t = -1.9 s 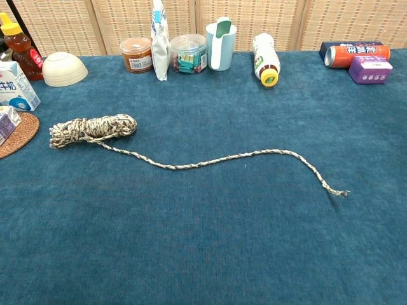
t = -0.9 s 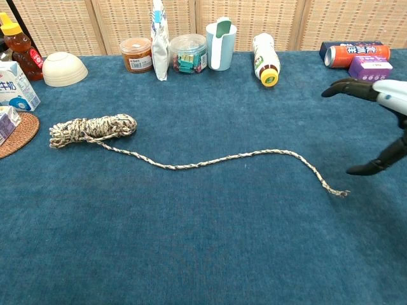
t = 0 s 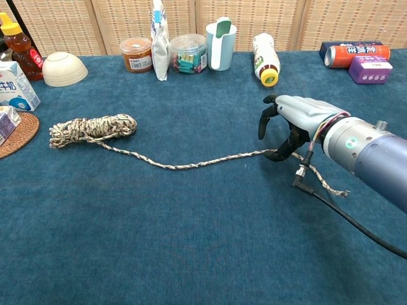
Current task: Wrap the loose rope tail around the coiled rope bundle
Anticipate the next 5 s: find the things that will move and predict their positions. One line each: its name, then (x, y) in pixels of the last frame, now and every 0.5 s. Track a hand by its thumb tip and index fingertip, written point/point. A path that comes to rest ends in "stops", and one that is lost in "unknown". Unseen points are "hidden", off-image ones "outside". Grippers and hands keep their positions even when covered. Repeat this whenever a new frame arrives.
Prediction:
braided rope bundle with tail: (132, 140) (132, 140) (132, 140) (132, 140) (132, 140) (132, 139) (132, 138) (133, 136) (133, 138) (134, 136) (138, 127)
left robot hand: outside outside outside outside outside (0, 132)/(31, 69) (50, 139)/(79, 74) (70, 152)/(99, 93) (77, 156)/(101, 116) (82, 142)/(99, 117) (91, 128)/(105, 105)
right robot hand: (266, 154)/(261, 137) (275, 159)/(271, 144) (277, 158)/(274, 147) (280, 158)/(278, 151) (281, 158)/(280, 152) (284, 149)/(283, 144) (288, 144)/(288, 139) stops

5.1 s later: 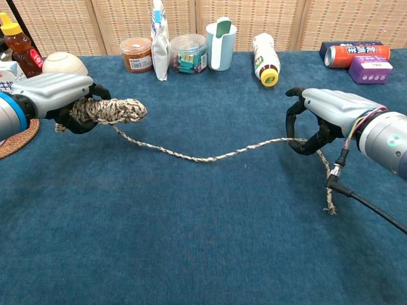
braided rope bundle with tail: (139, 125) (163, 112) (192, 112) (199, 100) (202, 103) (206, 109) (212, 116) (217, 125) (217, 130) (217, 113) (223, 82)
left robot hand: (93, 125)/(107, 103) (123, 113)/(139, 91) (158, 123)/(174, 102) (168, 114)/(184, 93) (181, 124)/(196, 105) (190, 133)/(207, 114) (191, 138)/(211, 119) (192, 143)/(212, 125) (191, 147)/(213, 129) (193, 131)/(215, 108) (202, 98)/(221, 68)
right robot hand: (291, 143)/(291, 138) (275, 114)/(275, 108) (256, 69)/(256, 63) (249, 30)/(249, 24) outside outside outside outside outside (268, 20)/(269, 14) (267, 57)/(268, 51)

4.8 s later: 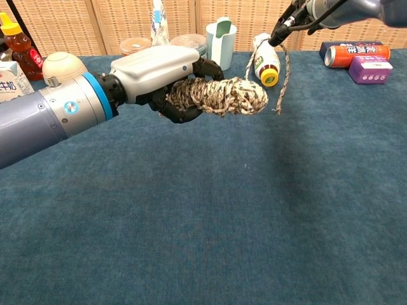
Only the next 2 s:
braided rope bundle with tail: (220, 95) (227, 62) (232, 62) (232, 52) (232, 44)
left robot hand: (199, 112)/(219, 85) (207, 76)/(223, 43) (207, 69)/(220, 38) (203, 59)/(214, 25) (203, 51)/(213, 16)
right robot hand: (271, 43)/(273, 37) (261, 79)/(261, 73) (261, 101)/(258, 95) (274, 128)/(272, 123) (285, 139)/(284, 133)

